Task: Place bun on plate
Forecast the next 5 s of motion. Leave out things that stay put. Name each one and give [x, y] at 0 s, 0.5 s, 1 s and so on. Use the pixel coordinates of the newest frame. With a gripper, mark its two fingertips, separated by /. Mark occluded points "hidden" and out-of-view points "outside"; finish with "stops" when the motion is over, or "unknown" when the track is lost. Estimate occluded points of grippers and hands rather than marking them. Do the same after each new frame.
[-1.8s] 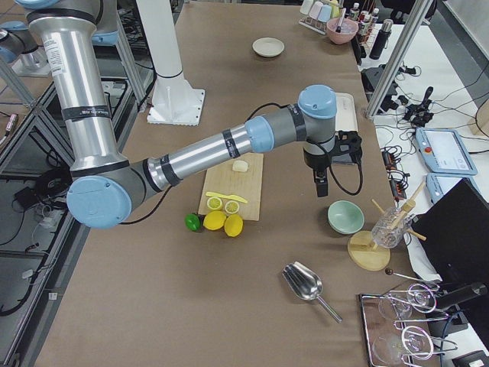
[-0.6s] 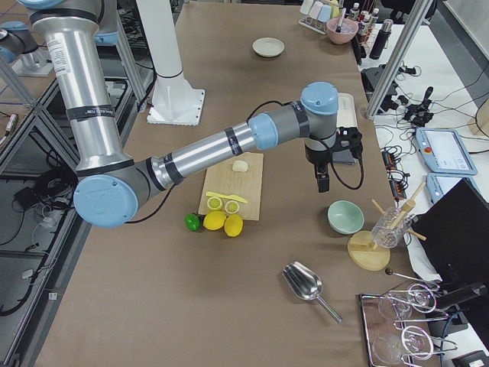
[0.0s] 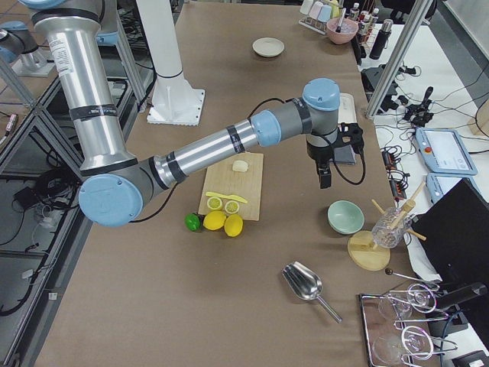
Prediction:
robot's left gripper: outside outside outside outside outside outside outside/[306, 0] [297, 7]/[297, 13] [286, 22]/[284, 28] [282, 29]/[279, 34] [278, 37]/[274, 42]
robot's right gripper: [319, 163]/[324, 186] [319, 163]/[324, 186] [318, 164]/[323, 187] [318, 165]/[323, 188] [317, 166]/[322, 189] [318, 161]/[323, 184] [318, 154]/[325, 175] [318, 151]/[325, 172] [317, 147]/[325, 168] stops

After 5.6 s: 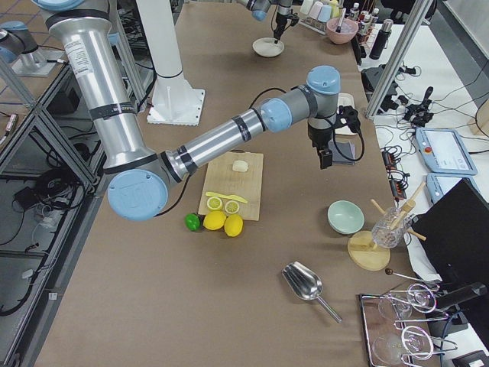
round cream plate: [268, 47] [275, 51] [279, 58] [275, 76] [271, 94] [265, 102] [262, 105] stops
robot's left gripper: [275, 41]/[272, 44] [277, 43]/[277, 43] [289, 46]/[289, 46] [290, 63]/[290, 63] [278, 84]/[278, 85] [268, 94]/[267, 95] [280, 82]/[275, 86] [305, 50]/[300, 54] [316, 31]/[311, 35] [318, 27]/[314, 32] [320, 25]/[316, 31]
robot's right gripper: [315, 147]/[323, 167] [316, 147]/[324, 167] [316, 148]/[323, 168] [316, 149]/[323, 169] [315, 151]/[322, 172] [315, 152]/[322, 173] [313, 149]/[320, 169] [296, 141]/[302, 160] [269, 146]/[273, 164] [249, 154]/[251, 170] [242, 161]/[243, 176]

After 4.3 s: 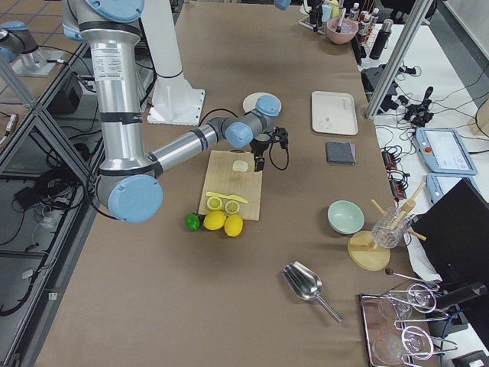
pale bun: [240, 166] [240, 166] [240, 166] [250, 153] [270, 126] [283, 104] [274, 99] [262, 98] [263, 100] [263, 103] hidden
robot's left gripper: [317, 28]/[313, 33] [320, 25]/[315, 31] [321, 26]/[317, 32] [321, 26]/[317, 33] [321, 25]/[317, 31] [318, 24]/[314, 31] [316, 25]/[312, 31] [315, 25]/[311, 31] [317, 19]/[314, 26] [321, 3]/[320, 9] outside
robot's right gripper: [254, 153]/[257, 170] [243, 158]/[245, 174] [241, 161]/[242, 174] [247, 162]/[247, 165] [273, 135]/[274, 137] [287, 100]/[287, 102] [276, 97]/[277, 99] [262, 95]/[263, 97] [257, 89]/[262, 99] [274, 84]/[282, 99] [309, 108]/[319, 124]

